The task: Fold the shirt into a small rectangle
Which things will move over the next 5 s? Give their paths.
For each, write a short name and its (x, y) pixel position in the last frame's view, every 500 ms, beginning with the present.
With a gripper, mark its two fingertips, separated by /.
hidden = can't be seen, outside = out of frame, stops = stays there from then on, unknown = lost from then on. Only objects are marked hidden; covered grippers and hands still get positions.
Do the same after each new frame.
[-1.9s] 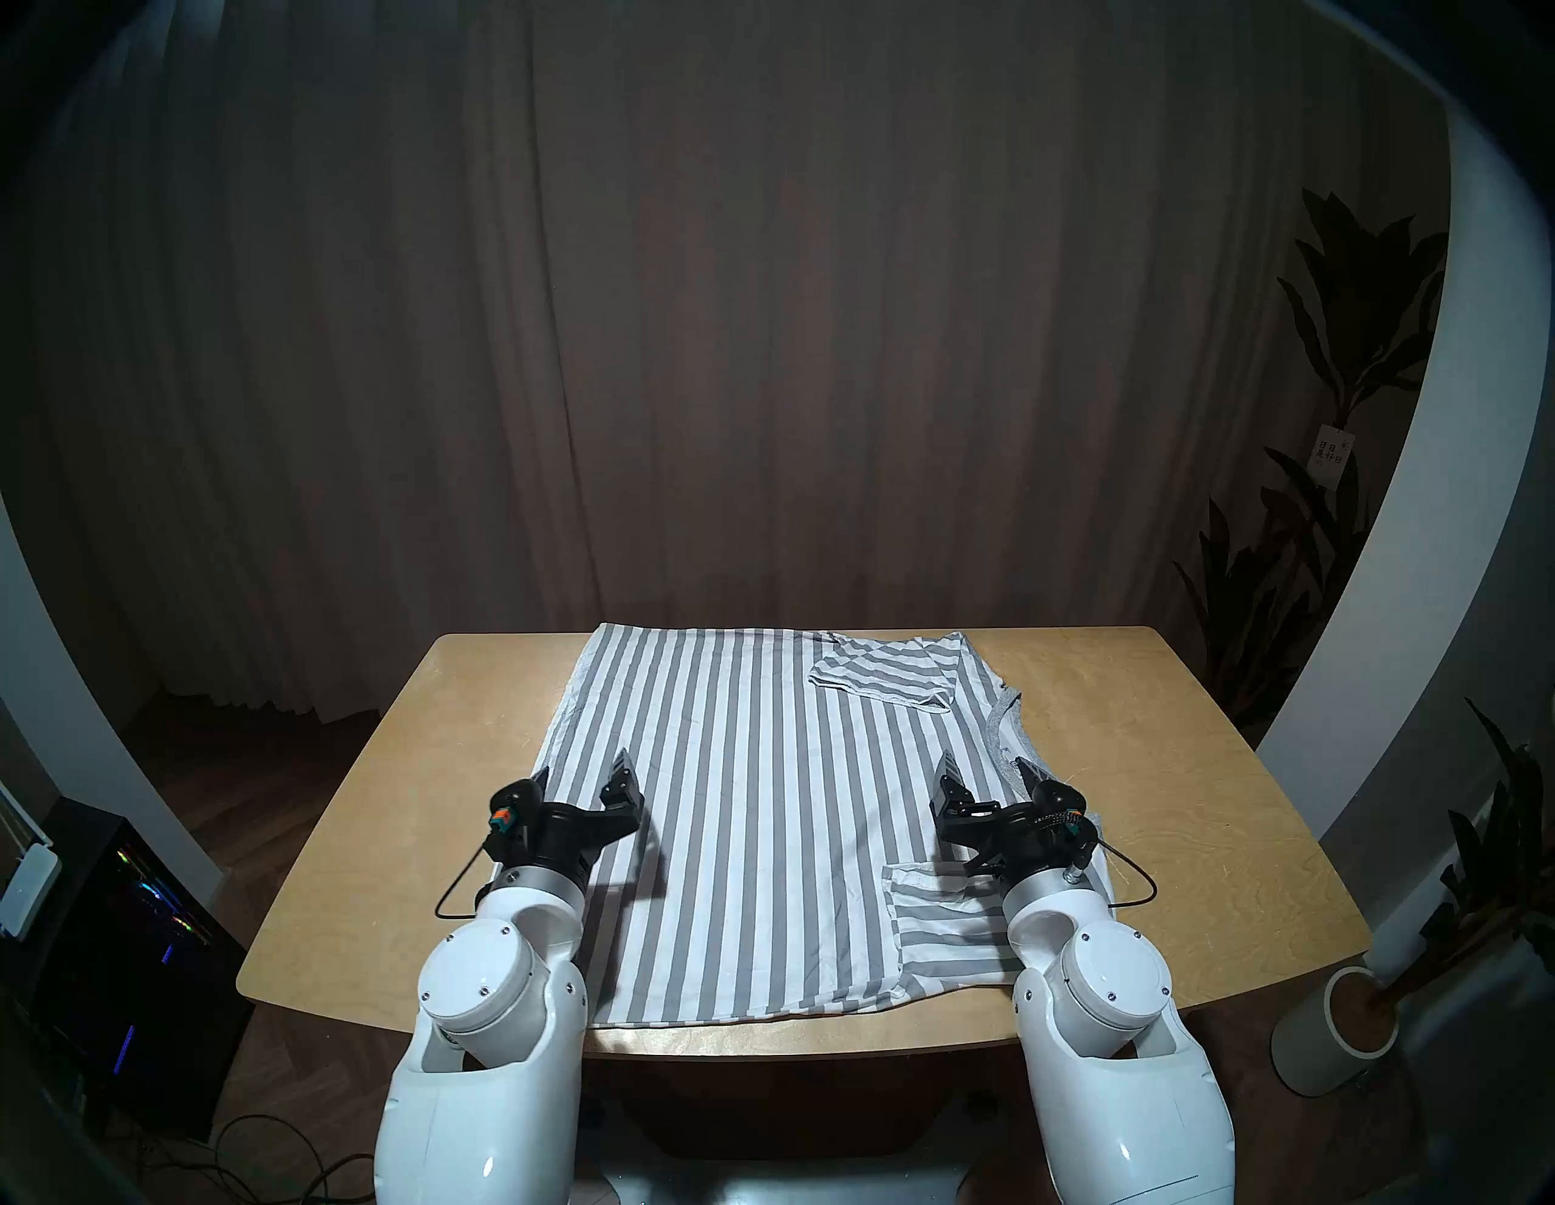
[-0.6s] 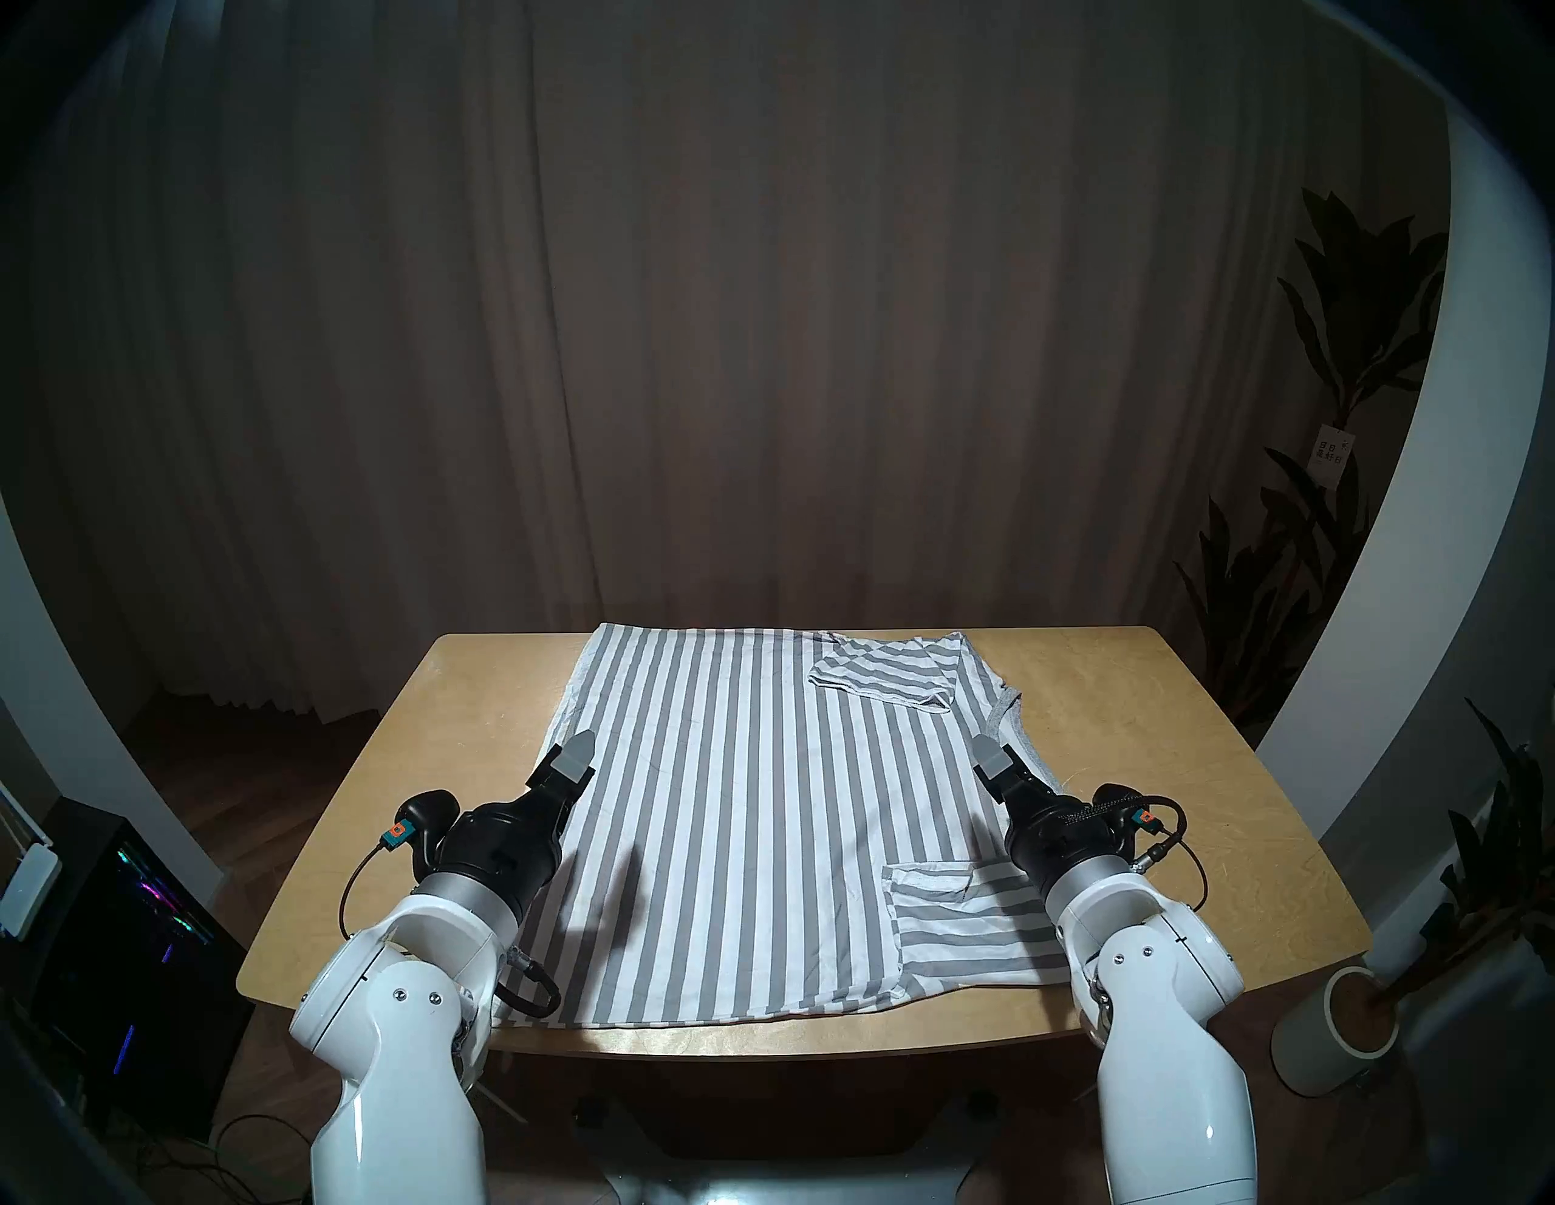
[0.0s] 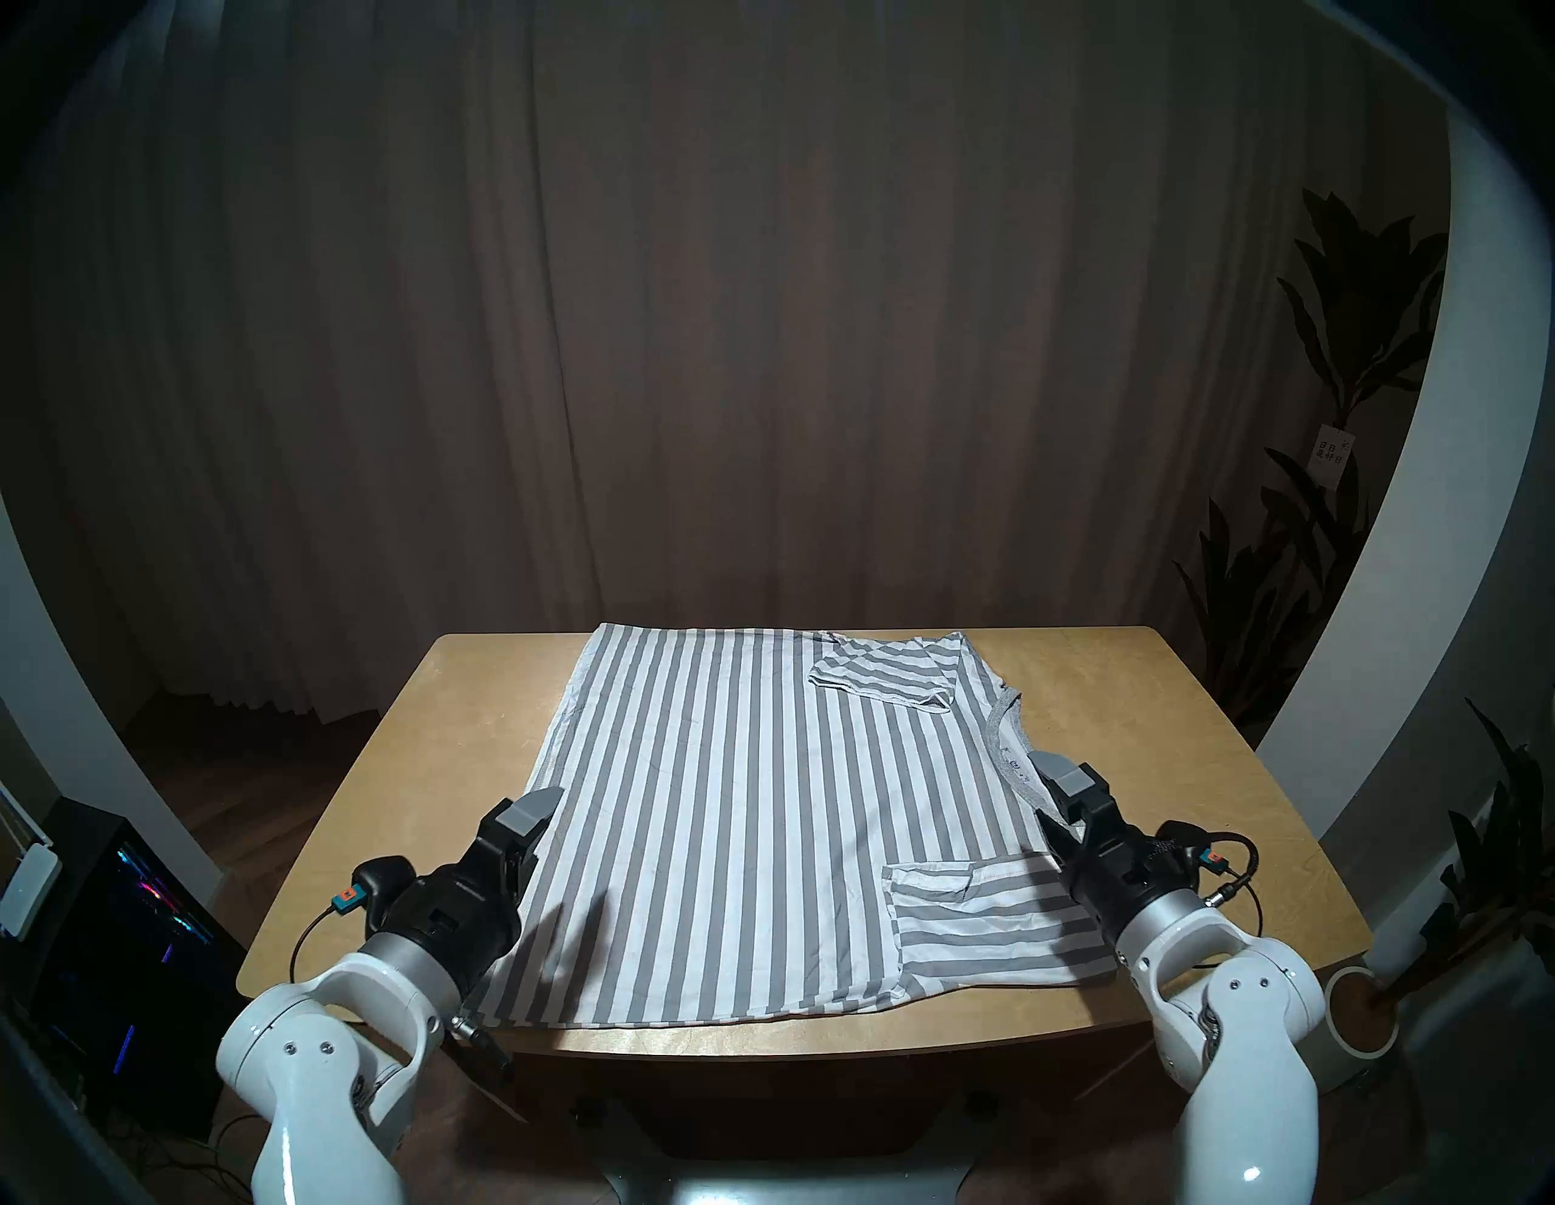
robot's left gripper: (539, 857)/(561, 797) (513, 895)/(530, 825) (506, 961)/(525, 884) (524, 1006)/(540, 924) (512, 1024)/(521, 945) (526, 1032)/(537, 955) (502, 1019)/(518, 944) (487, 1019)/(507, 944) (488, 1008)/(514, 935) (476, 1010)/(505, 940) (485, 1022)/(516, 952)
robot's right gripper: (1036, 810)/(1029, 756) (1075, 845)/(1083, 788) (1112, 895)/(1129, 835) (1124, 909)/(1148, 850) (1092, 896)/(1113, 836) (1129, 930)/(1153, 865) (1117, 961)/(1137, 893) (1107, 986)/(1123, 915) (1101, 995)/(1113, 922) stops

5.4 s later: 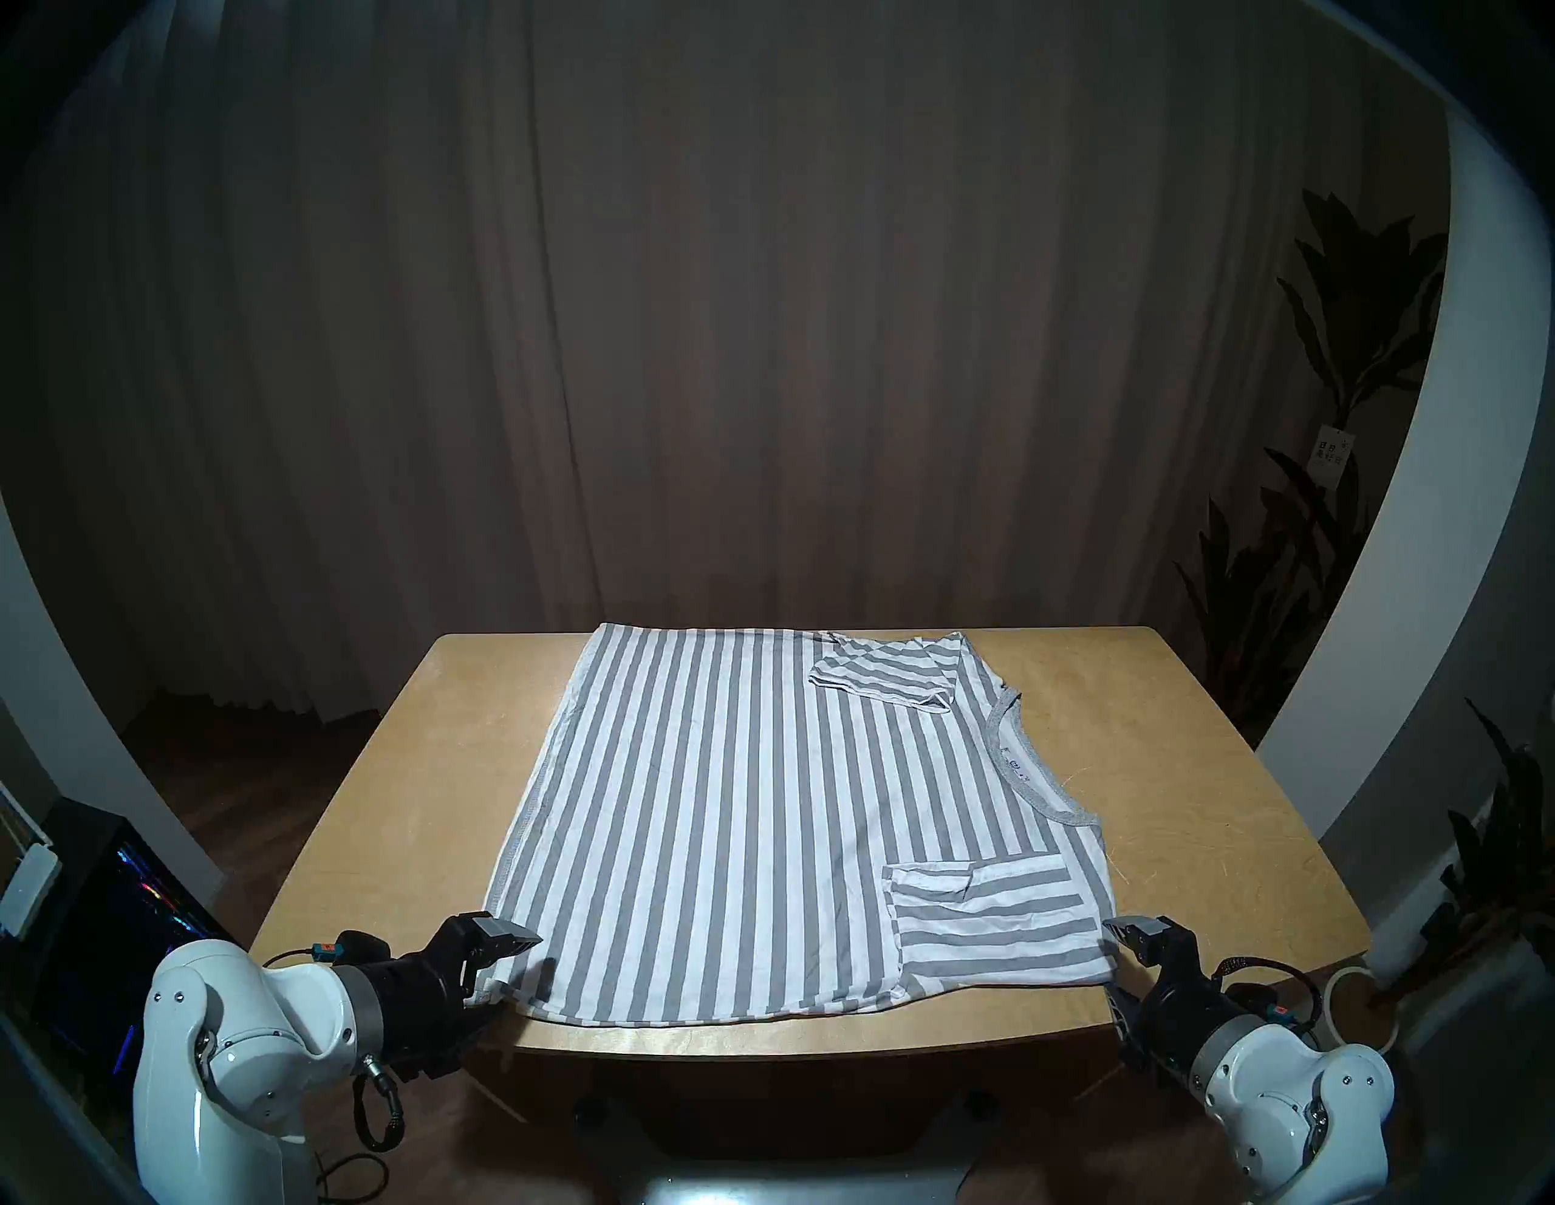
robot's left gripper: (504, 1016)/(539, 946) (512, 1008)/(548, 936) (514, 1015)/(551, 942) (526, 999)/(563, 927) (526, 999)/(564, 929) (527, 998)/(567, 930) (528, 1001)/(568, 933) (530, 993)/(572, 927) (539, 980)/(583, 917) (540, 979)/(581, 922) (561, 943)/(563, 942)
robot's right gripper: (1101, 992)/(1103, 924) (1096, 994)/(1096, 926) (1088, 994)/(1083, 926) (1085, 998)/(1080, 930) (1092, 1015)/(1078, 940) (1105, 973)/(1089, 897) (1095, 989)/(1080, 910) (1078, 982)/(1067, 905) (1064, 971)/(1056, 898) (1053, 973)/(1043, 903) (1058, 921)/(1058, 918)

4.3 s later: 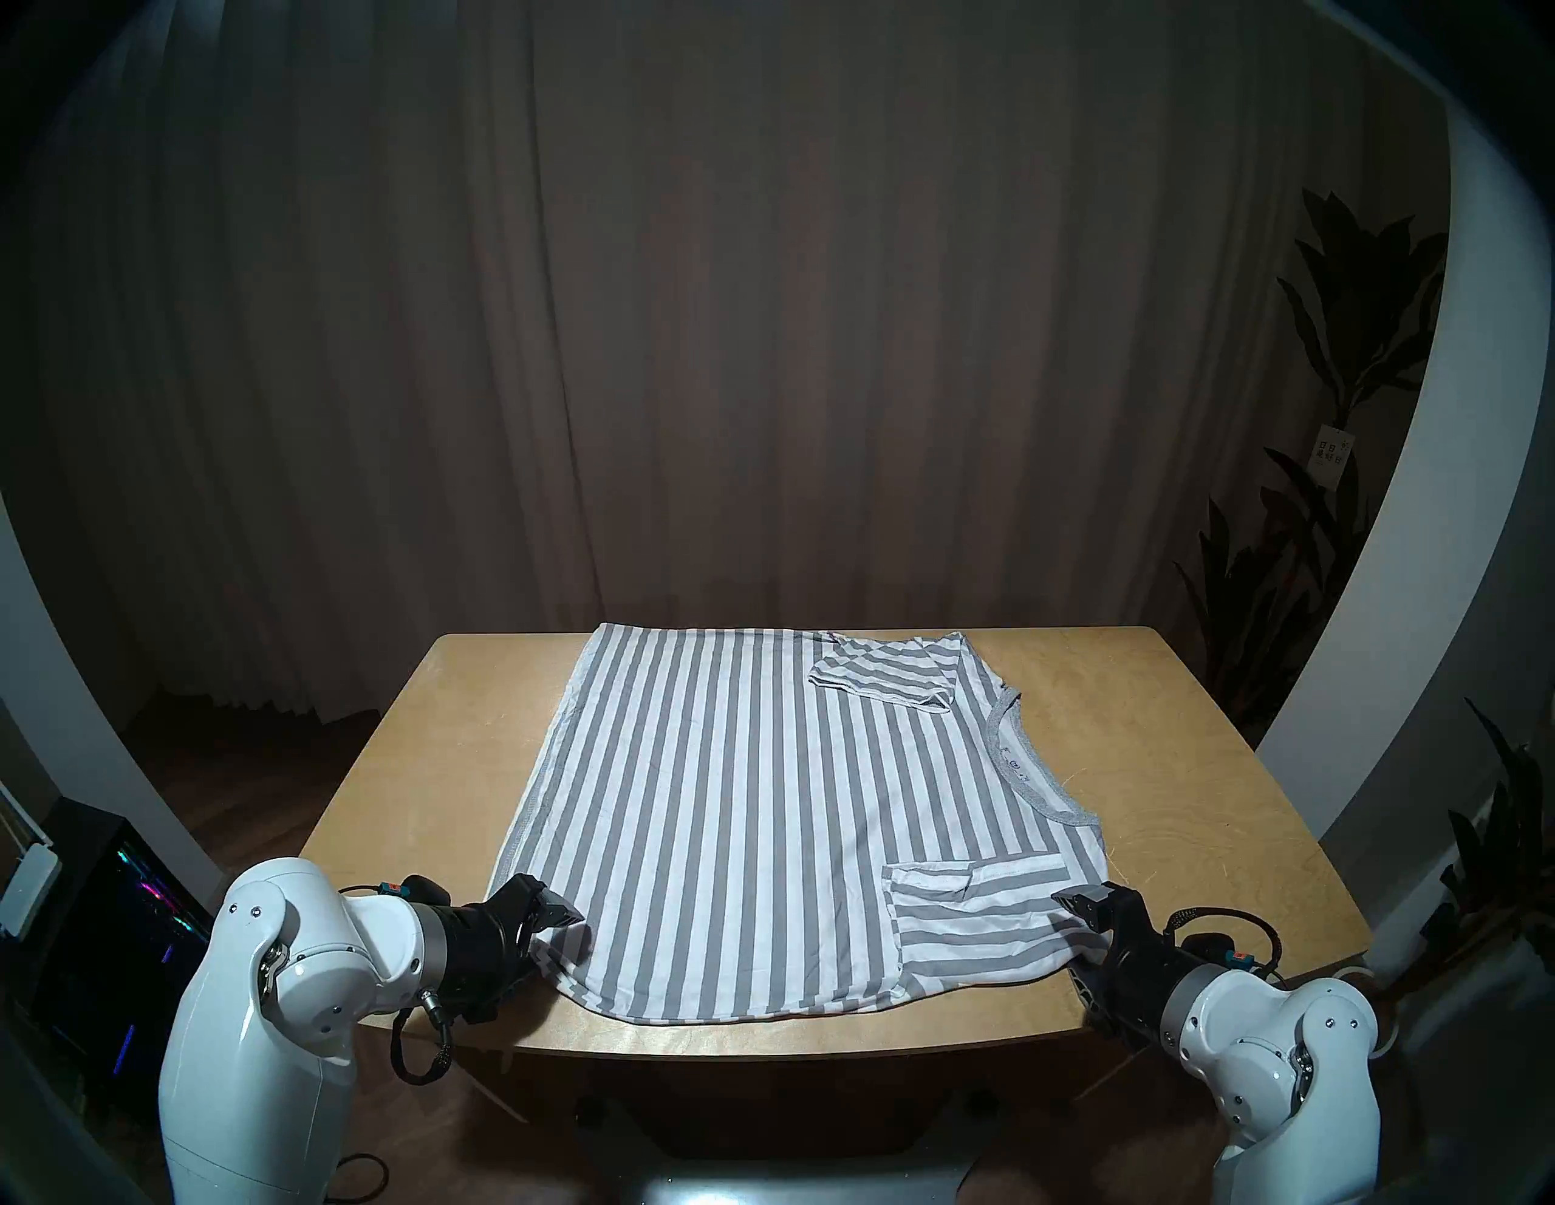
gray and white striped shirt: (790, 828) (791, 816) (792, 804) (792, 773) (792, 751) (792, 741) (793, 734) (794, 727) (794, 718) stops
robot's left gripper: (539, 981)/(583, 918) (556, 953)/(571, 933) (545, 942)/(546, 941) (547, 876)/(549, 874) (563, 820)/(565, 818) (568, 775)/(569, 773) (577, 744)/(578, 743) (585, 716)/(586, 714) (592, 695)/(593, 693) (602, 659)/(602, 657) (612, 640)/(613, 639)
robot's right gripper: (1060, 966)/(1050, 894) (1048, 936)/(1045, 916) (1072, 902)/(1072, 900) (1068, 847)/(1068, 844) (1059, 796)/(1059, 794) (1038, 752)/(1038, 750) (1024, 724)/(1023, 722) (1004, 702)/(1004, 700) (1000, 675)/(1000, 673) (997, 659)/(997, 657) (992, 647)/(992, 645)

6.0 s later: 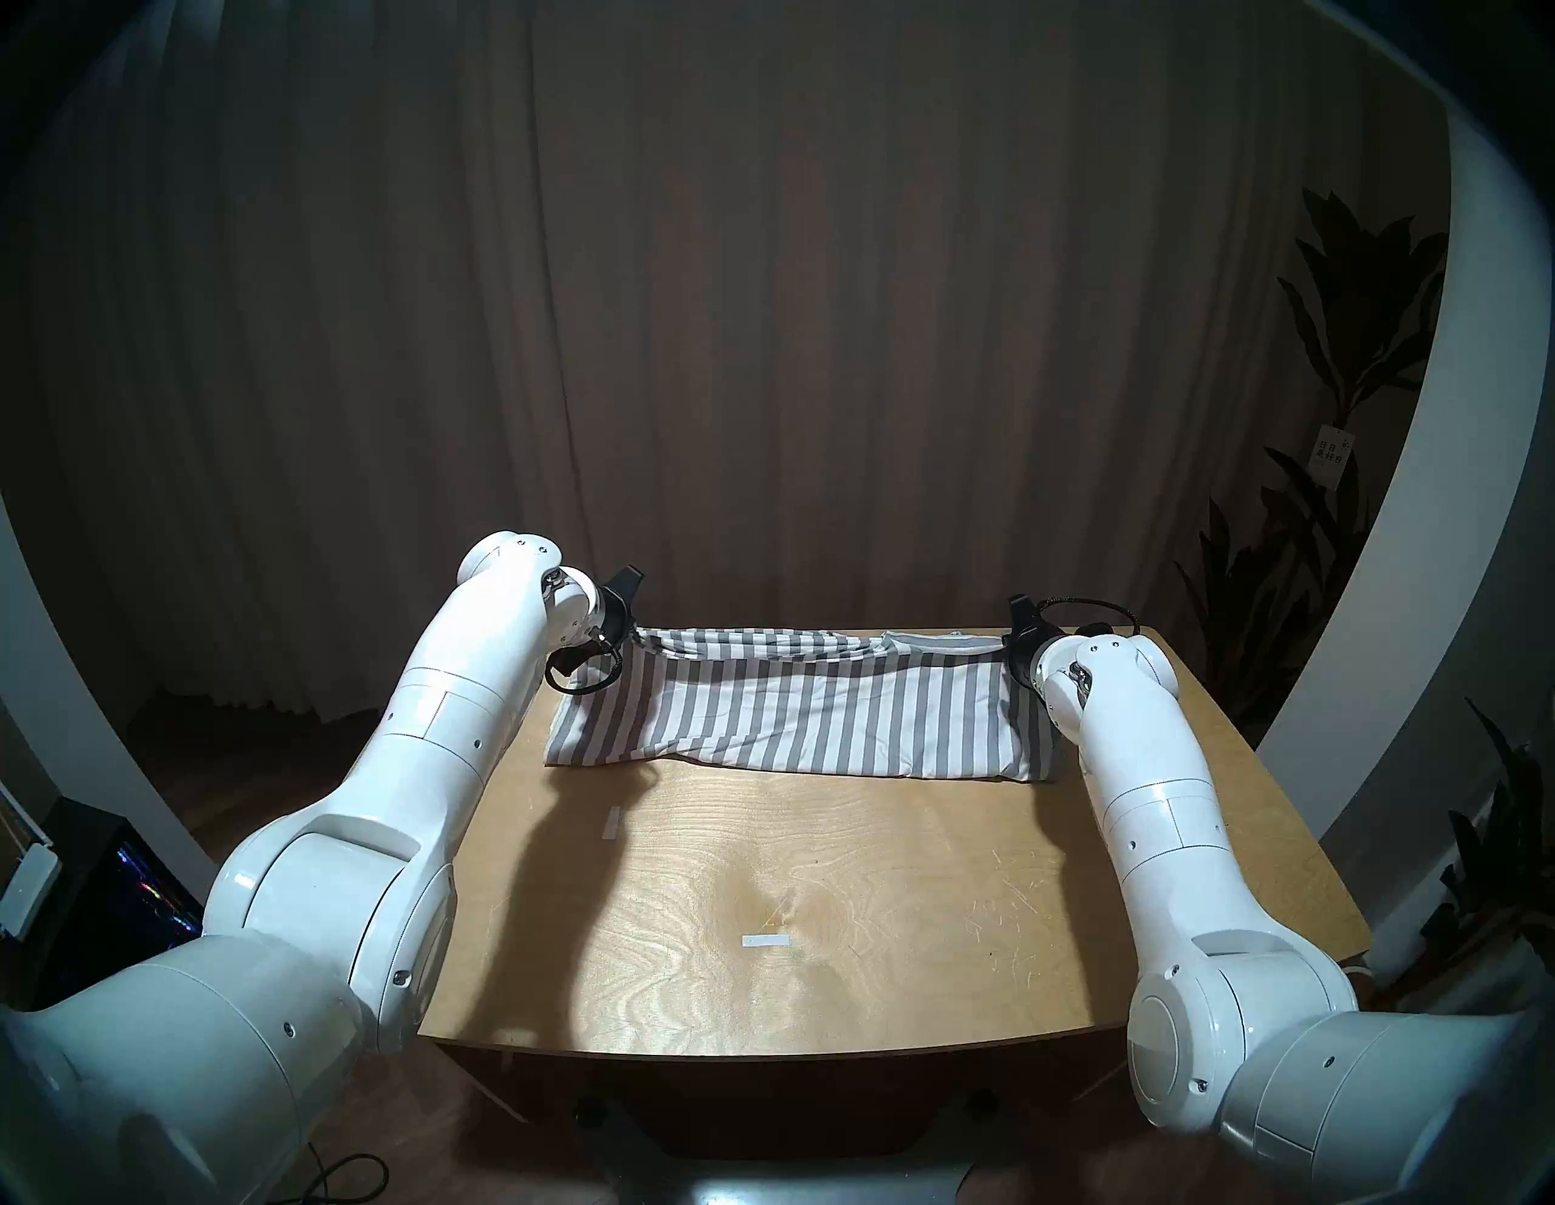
robot's left gripper: (630, 632)/(632, 631) (634, 624)/(635, 623) (634, 620)/(635, 618) (627, 606)/(628, 604) (619, 609)/(620, 607) (588, 637)/(626, 594) (569, 622)/(607, 578) (537, 592)/(574, 548) (538, 593)/(575, 551) (522, 609)/(559, 568) (519, 628)/(553, 586)
robot's right gripper: (1005, 638)/(1005, 637) (1002, 635)/(1001, 633) (986, 621)/(986, 619) (989, 609)/(989, 608) (999, 615)/(998, 613) (1007, 624)/(1006, 623) (1018, 624)/(1005, 569) (1030, 558)/(1017, 502) (1042, 559)/(1027, 505) (1019, 606)/(1004, 553) (1001, 622)/(989, 569)

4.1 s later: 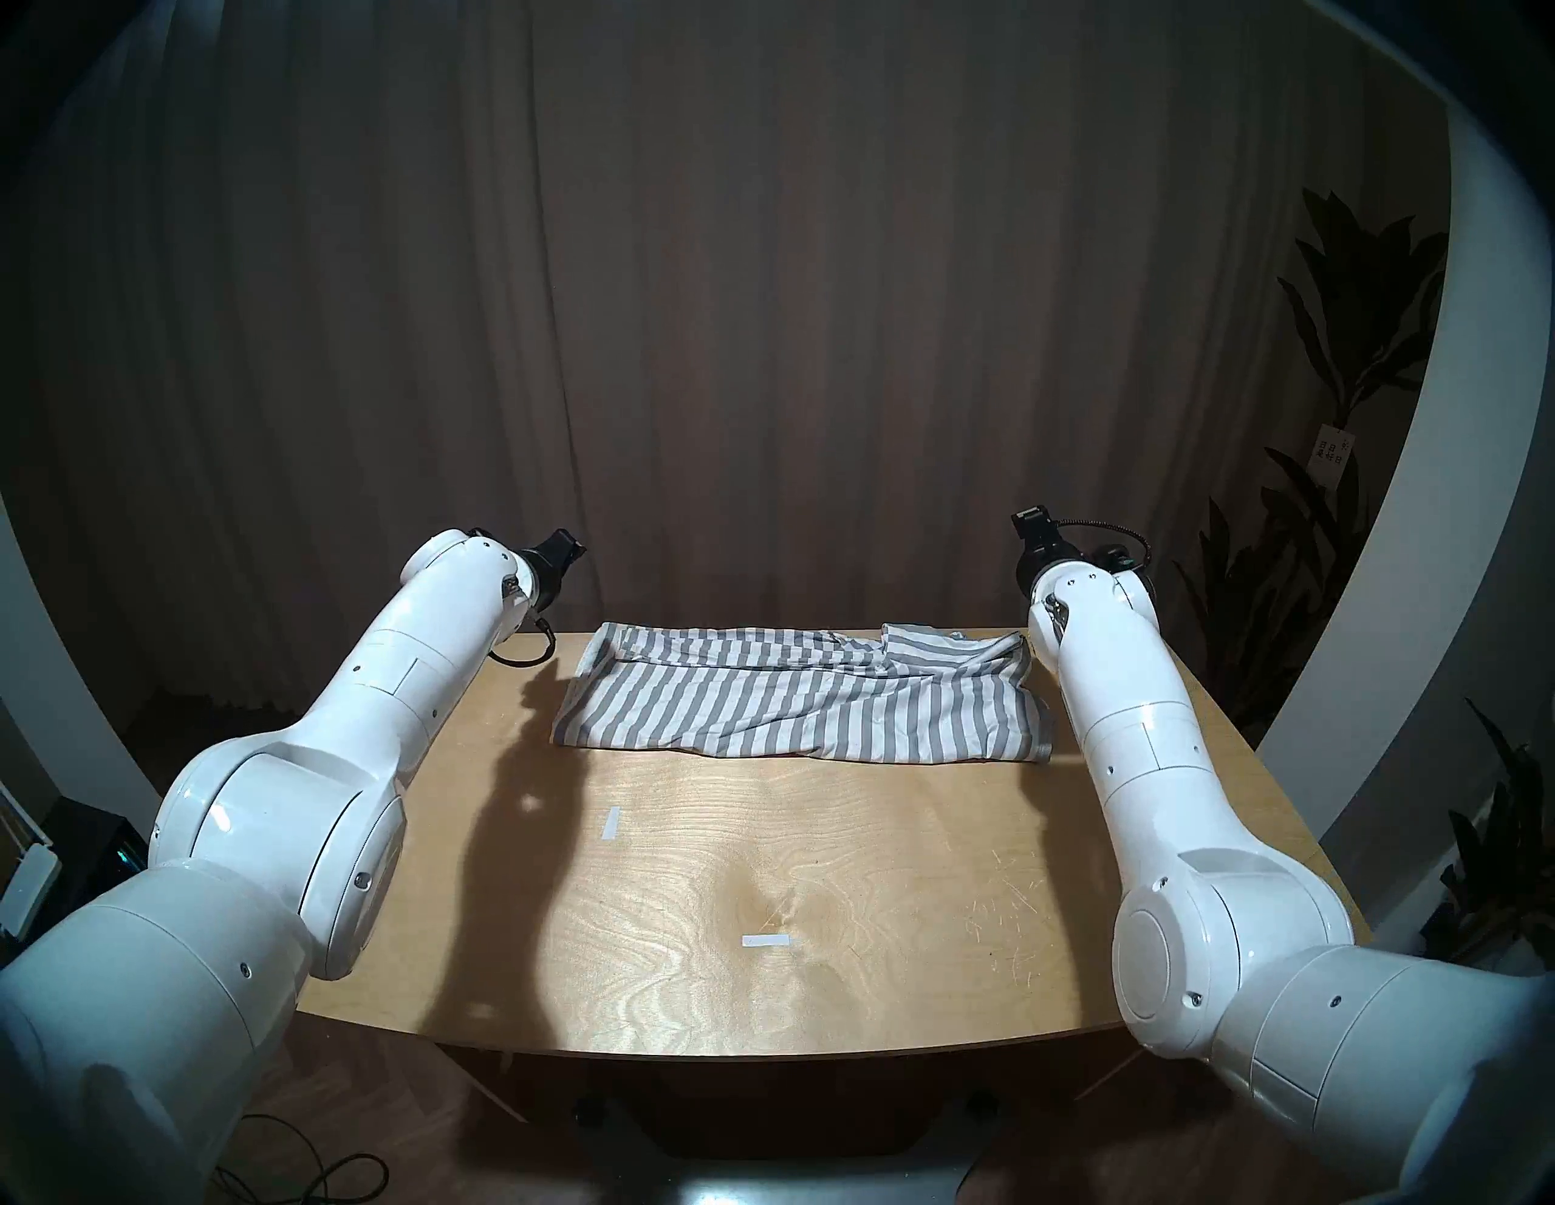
robot's left gripper: (537, 595)/(575, 554) (518, 612)/(555, 570) (522, 633)/(556, 591) (542, 649)/(574, 606) (562, 650)/(592, 607) (575, 660)/(603, 617) (581, 658)/(605, 615) (572, 652)/(593, 609) (548, 669)/(557, 618) (550, 705)/(555, 645) (540, 731)/(548, 667)
robot's right gripper: (1041, 573)/(1025, 519) (1014, 606)/(1000, 553) (999, 632)/(987, 579) (1003, 681)/(995, 628) (1026, 699)/(1023, 645) (1039, 741)/(1039, 686) (1053, 763)/(1057, 707) (1053, 751)/(1056, 692) (1049, 755)/(1042, 693) (1045, 779)/(1034, 717) (1039, 767)/(1026, 706)

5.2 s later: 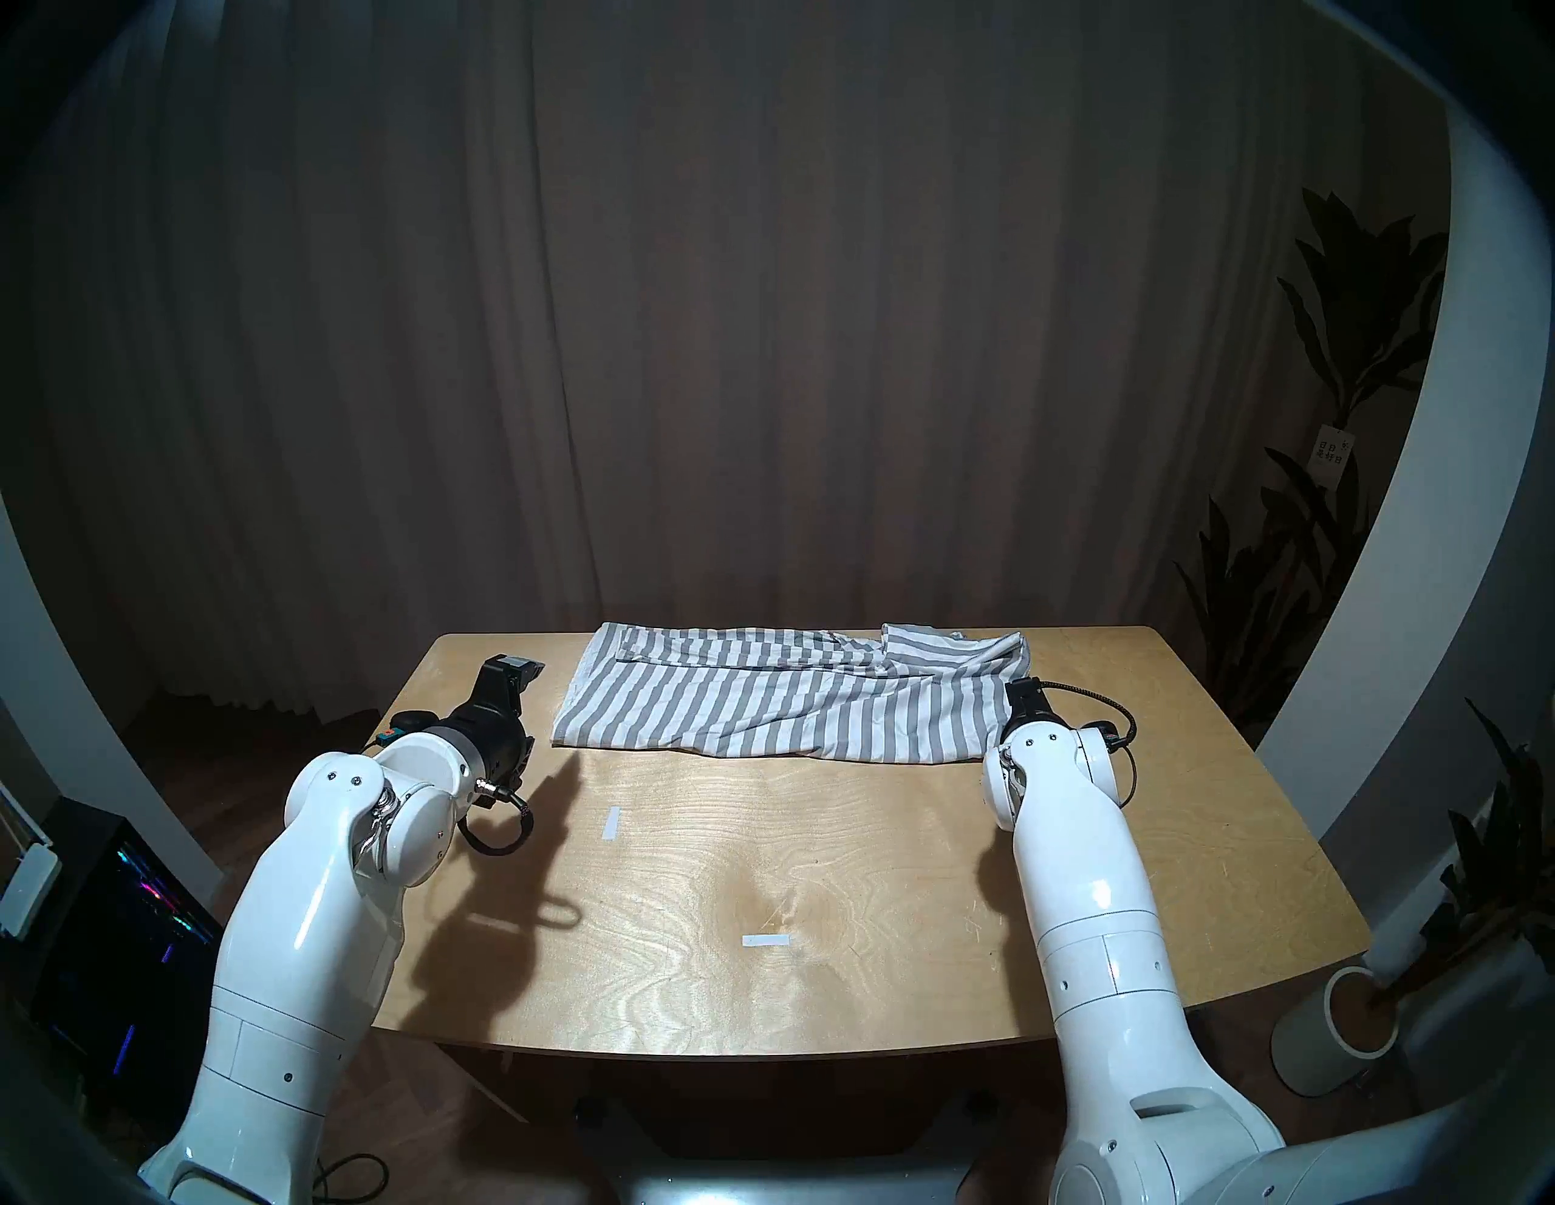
gray and white striped shirt: (804, 695) (804, 695) (804, 695) (802, 692) (800, 692) (796, 691) (782, 689) (765, 685) (747, 682) (726, 680) (712, 683)
robot's left gripper: (535, 735)/(543, 671) (524, 731)/(535, 666) (528, 734)/(541, 668) (527, 733)/(540, 668) (523, 731)/(534, 665) (522, 735)/(531, 668) (513, 750)/(520, 683) (491, 761)/(494, 693) (448, 785)/(444, 715) (412, 810)/(402, 739) (383, 837)/(368, 766)
robot's right gripper: (1035, 758)/(1023, 698) (1024, 732)/(1013, 675) (1013, 715)/(1002, 662) (1004, 712)/(993, 671) (998, 692)/(998, 690) (983, 678)/(982, 675) (968, 630)/(967, 628) (912, 601)/(911, 599) (842, 598)/(841, 596) (781, 599)/(779, 597) (725, 595)/(723, 593)

